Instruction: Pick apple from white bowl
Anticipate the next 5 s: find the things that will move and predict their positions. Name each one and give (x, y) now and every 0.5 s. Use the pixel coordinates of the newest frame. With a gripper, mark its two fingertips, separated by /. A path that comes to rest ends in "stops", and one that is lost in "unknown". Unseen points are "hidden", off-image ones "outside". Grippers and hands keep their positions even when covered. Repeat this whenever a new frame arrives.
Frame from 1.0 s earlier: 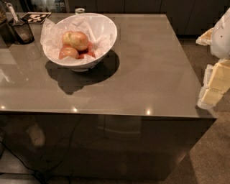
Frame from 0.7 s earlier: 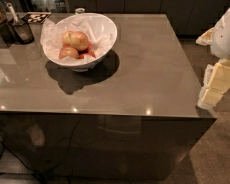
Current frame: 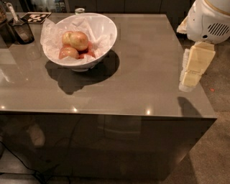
robot gripper with yellow fingers: (185, 89)/(178, 31) (173, 82)/(169, 25) (150, 62)/(150, 13) (143, 58)/(142, 11) (126, 47)/(124, 5) (114, 38)/(111, 0) (106, 39)/(103, 2) (96, 42)/(94, 6) (91, 44)/(91, 9) (86, 50)/(87, 16) (81, 52)/(82, 19)

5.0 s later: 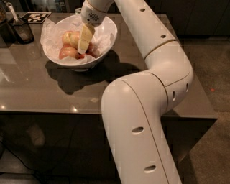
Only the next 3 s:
yellow-red apple: (79, 41) (79, 41) (79, 41) (78, 40) (78, 40) (77, 35) (75, 24)
robot gripper with yellow fingers: (81, 52)/(82, 19) (80, 55)/(81, 21) (79, 55)/(81, 23) (79, 54)/(80, 28) (78, 52)/(80, 33) (77, 47)/(79, 29) (76, 38)/(77, 19)

